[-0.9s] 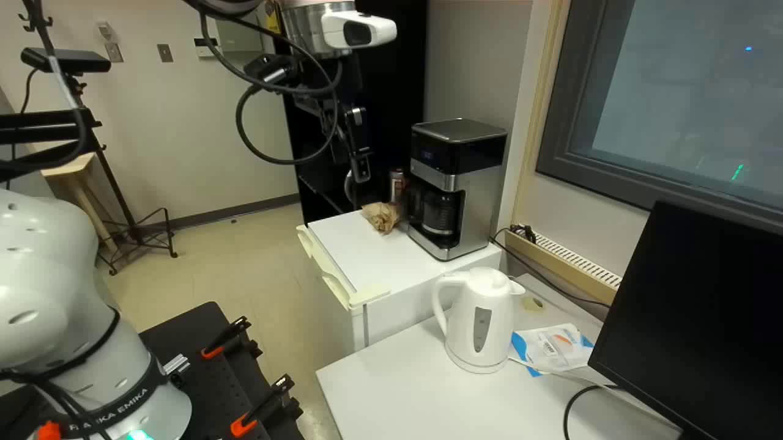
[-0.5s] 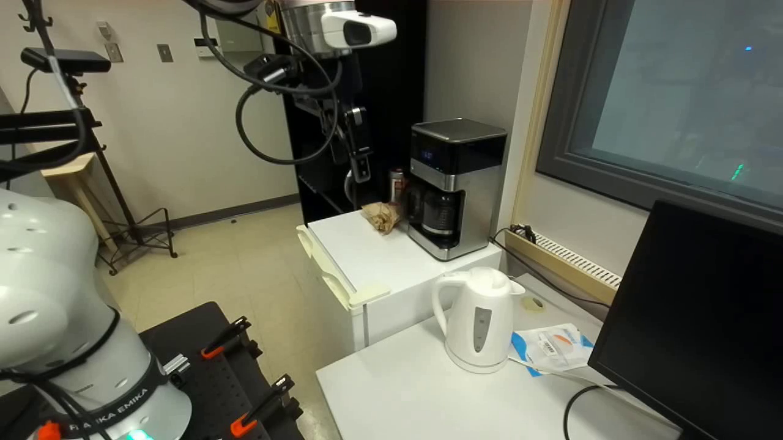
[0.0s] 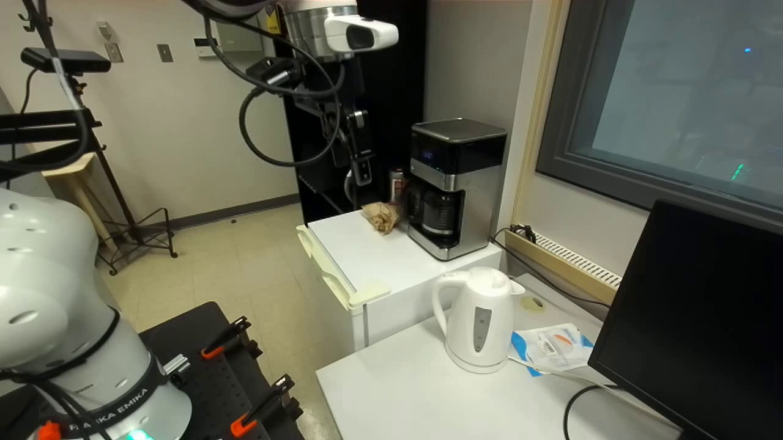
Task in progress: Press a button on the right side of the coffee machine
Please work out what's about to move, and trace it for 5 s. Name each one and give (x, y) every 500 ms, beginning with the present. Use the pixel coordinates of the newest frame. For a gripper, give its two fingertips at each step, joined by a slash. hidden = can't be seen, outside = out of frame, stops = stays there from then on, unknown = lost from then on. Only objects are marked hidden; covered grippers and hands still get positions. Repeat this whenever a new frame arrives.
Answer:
gripper: (367, 182)/(346, 167) (389, 199)/(356, 193) (419, 206)/(385, 212) (436, 203)/(427, 207) (434, 193)/(434, 193) (431, 185)/(430, 185) (433, 180)/(432, 180) (438, 176)/(437, 176) (438, 176)/(438, 177) (427, 184)/(427, 184) (403, 188)/(403, 189)

